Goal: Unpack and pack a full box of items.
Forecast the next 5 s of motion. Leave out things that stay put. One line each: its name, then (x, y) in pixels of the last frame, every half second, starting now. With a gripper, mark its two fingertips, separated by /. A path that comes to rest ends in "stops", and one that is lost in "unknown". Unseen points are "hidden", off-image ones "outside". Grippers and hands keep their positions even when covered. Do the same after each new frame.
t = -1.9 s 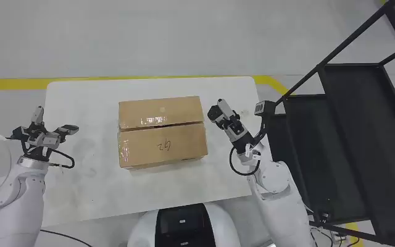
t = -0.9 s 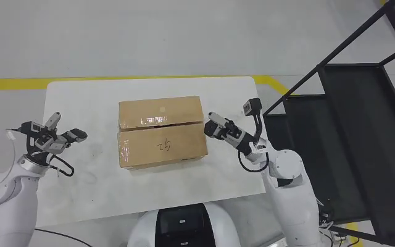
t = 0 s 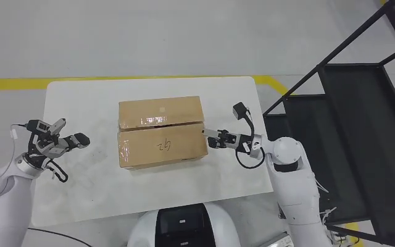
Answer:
brown cardboard box: (162, 132) (160, 132) (159, 132) (160, 144) (160, 146) (160, 147) (160, 148) (160, 148) (160, 139) stops
robot's left gripper: (89, 135)/(61, 120) (86, 133)/(57, 115) (87, 134)/(59, 116) (90, 136)/(62, 118) (105, 152)/(84, 134) (114, 148)/(87, 133) (125, 129)/(102, 113) (118, 108)/(85, 91) (133, 90)/(110, 68) (128, 83)/(111, 58) (123, 90)/(120, 68)
robot's right gripper: (204, 131)/(209, 139) (199, 131)/(205, 134) (204, 139)/(202, 139) (189, 187)/(193, 180) (180, 191)/(192, 181) (193, 191)/(194, 180) (213, 185)/(206, 174) (216, 184)/(209, 172) (227, 179)/(217, 169) (228, 179)/(219, 169) (221, 179)/(214, 171)

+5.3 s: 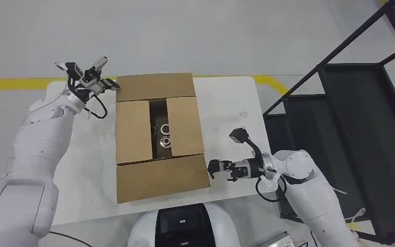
brown cardboard box: (160, 137) (159, 136) (158, 135) (154, 136) (150, 136) stops
robot's left gripper: (118, 81)/(104, 57) (98, 96)/(69, 77) (78, 127)/(39, 114) (69, 134)/(26, 122) (52, 135)/outside (40, 133)/outside (59, 122)/(4, 110) (59, 124)/outside (84, 120)/(62, 106) (105, 131)/(93, 114) (89, 117)/(60, 111)
robot's right gripper: (215, 178)/(209, 169) (176, 157)/(185, 154) (145, 150)/(165, 151) (125, 149)/(144, 150) (94, 158)/(113, 151) (77, 163)/(105, 155) (78, 161)/(106, 151) (120, 163)/(138, 153) (177, 147)/(184, 143) (192, 148)/(196, 146) (197, 150)/(199, 146)

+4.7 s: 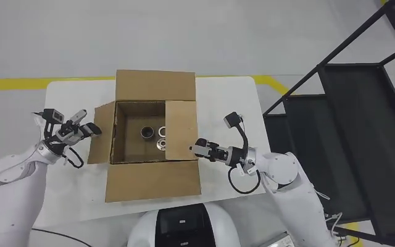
robot's left gripper: (100, 125)/(83, 111) (105, 117)/(83, 115) (158, 121)/(160, 118) (165, 109)/(174, 105) (178, 114)/(175, 107) (200, 132)/(197, 126) (199, 131)/(196, 125) (210, 126)/(212, 119) (200, 125)/(197, 123) (142, 136)/(130, 143) (96, 148)/(65, 156)
robot's right gripper: (192, 149)/(195, 146) (206, 148)/(206, 145) (226, 145)/(223, 144) (229, 148)/(225, 146) (222, 153)/(219, 151) (219, 165)/(214, 160) (213, 170)/(210, 163) (196, 187)/(195, 175) (214, 150)/(217, 147) (205, 145)/(217, 148) (196, 144)/(210, 142)

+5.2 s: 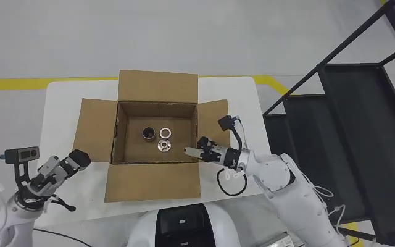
dark metal cylindrical sleeve: (149, 133) (149, 133) (149, 133) (149, 133) (149, 133) hidden hidden (143, 126) (166, 129) (206, 134) (256, 140)
robot's left gripper: (88, 152)/(53, 160) (78, 160)/(42, 170) stops
robot's right gripper: (185, 151)/(199, 143) (149, 161)/(175, 147) (145, 154)/(176, 136) (145, 154)/(176, 136) (135, 145)/(167, 125) (131, 142)/(161, 125) (134, 139)/(158, 127) (137, 134)/(148, 129) (146, 136)/(159, 128) (202, 137)/(216, 131) (254, 140)/(266, 140)

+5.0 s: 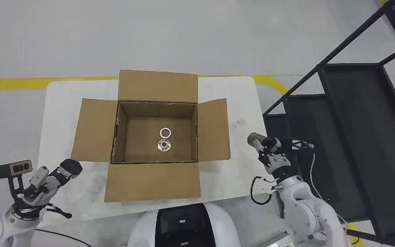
dark metal cylindrical sleeve: (256, 140) (241, 148) (242, 144) stops
robot's right gripper: (254, 140)/(266, 140) (238, 144)/(248, 145) (240, 141)/(250, 144) (232, 137)/(258, 143) (240, 126)/(273, 131) (176, 140)/(216, 112) (141, 146)/(176, 120) (141, 146)/(176, 120) (141, 146)/(176, 120) (141, 146)/(176, 120) (143, 143)/(177, 123)

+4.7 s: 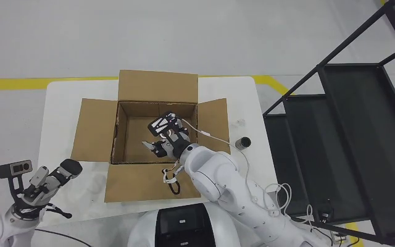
silver metal ring: (165, 133) (165, 133) (165, 133) (165, 133) (165, 133) (165, 133) (165, 133) (158, 130) (148, 127) (170, 126) (192, 125)
robot's right gripper: (141, 146)/(176, 120) (146, 143)/(179, 128) (145, 138)/(177, 131) (146, 141)/(178, 133) (157, 136)/(173, 133) (162, 133)/(172, 133) (163, 133)/(173, 133) (165, 130)/(166, 130) (151, 126)/(152, 126) (161, 122)/(161, 122) (193, 124)/(193, 124)

